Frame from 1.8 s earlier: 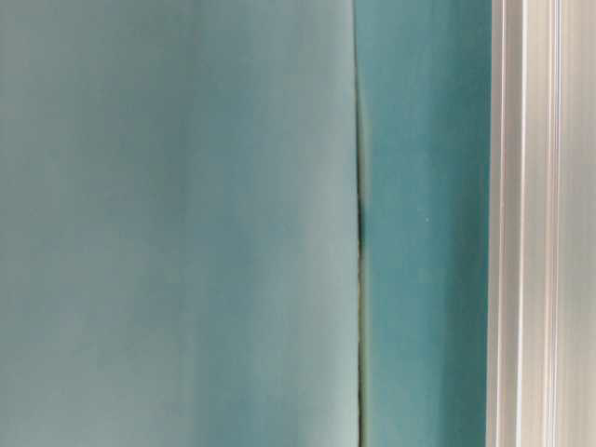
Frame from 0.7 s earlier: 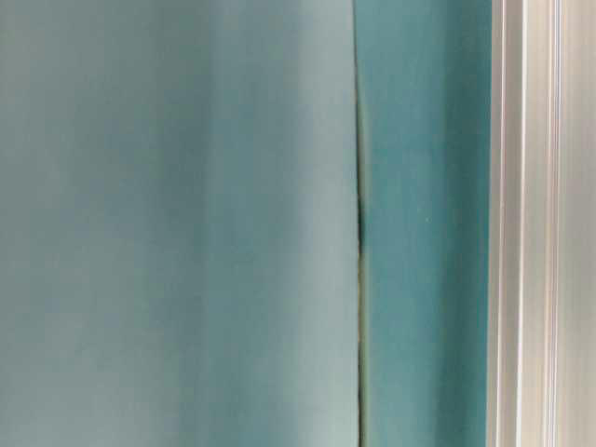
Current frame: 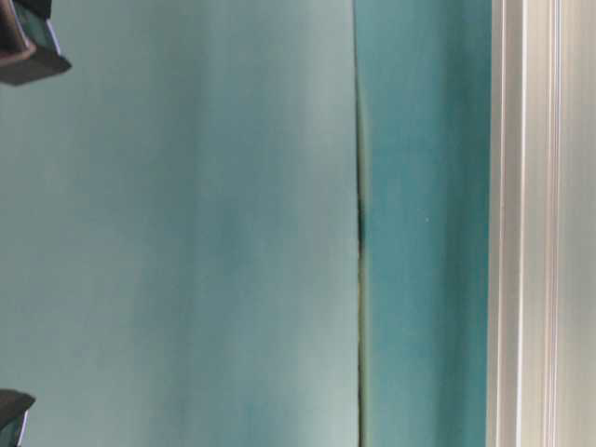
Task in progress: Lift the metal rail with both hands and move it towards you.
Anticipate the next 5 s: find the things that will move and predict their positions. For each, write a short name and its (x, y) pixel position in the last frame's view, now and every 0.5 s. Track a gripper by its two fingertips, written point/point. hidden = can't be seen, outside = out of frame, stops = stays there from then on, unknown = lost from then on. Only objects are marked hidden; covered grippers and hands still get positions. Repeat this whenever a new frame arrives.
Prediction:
silver aluminium rail: (549, 223) (549, 223) (549, 223) (549, 223) (549, 223) (548, 223) (547, 223) (547, 223) (422, 223) (219, 220) (65, 218)

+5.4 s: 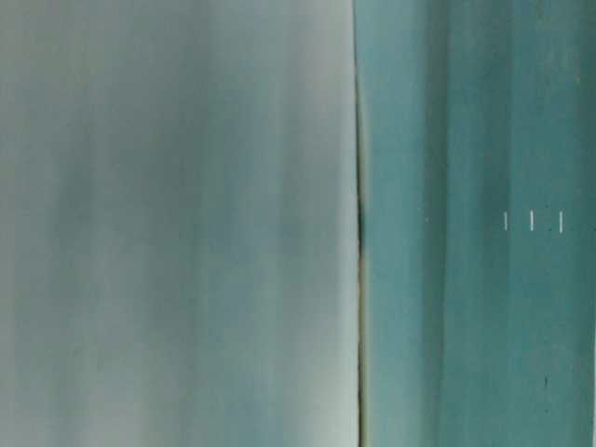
silver aluminium rail: hidden hidden hidden hidden (439, 222) (457, 223) (487, 225) (517, 227) (528, 226) stops
left gripper: outside outside outside outside (445, 441)/(470, 445) (461, 441)/(487, 445) (488, 441)/(515, 445) (515, 441)/(542, 445) (525, 440)/(553, 445) (529, 439)/(557, 445) (528, 435)/(563, 445)

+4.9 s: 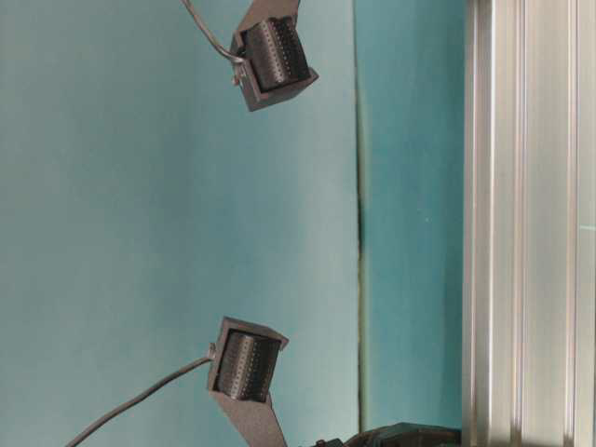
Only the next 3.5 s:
left gripper: (529, 438)/(557, 445) (526, 429)/(580, 445) (526, 428)/(583, 445) (468, 433)/(501, 445) outside outside outside outside

